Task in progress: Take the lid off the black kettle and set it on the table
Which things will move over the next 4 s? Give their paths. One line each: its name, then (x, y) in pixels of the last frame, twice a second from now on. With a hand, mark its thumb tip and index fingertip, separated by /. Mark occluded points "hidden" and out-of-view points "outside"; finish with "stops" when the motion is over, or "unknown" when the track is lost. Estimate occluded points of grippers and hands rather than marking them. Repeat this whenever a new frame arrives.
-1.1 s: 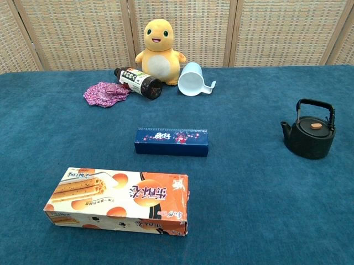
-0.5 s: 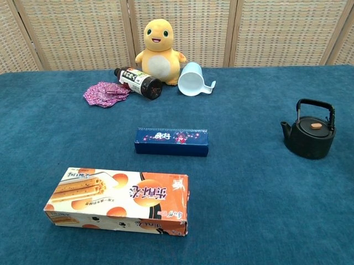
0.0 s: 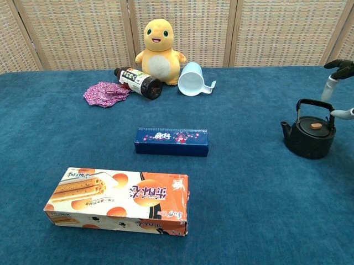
black kettle lid with orange knob: (314, 127) (314, 127) (314, 127) (314, 127) (311, 121) (292, 131) (273, 166) (268, 170) (268, 170)
five-fingered robot hand: (332, 113)/(324, 100) (318, 121)/(314, 114) (318, 128)/(314, 121) (320, 129)/(318, 123) (318, 121)/(315, 116) (299, 131)/(295, 125) (287, 165)/(277, 150) (309, 168)/(278, 118) outside

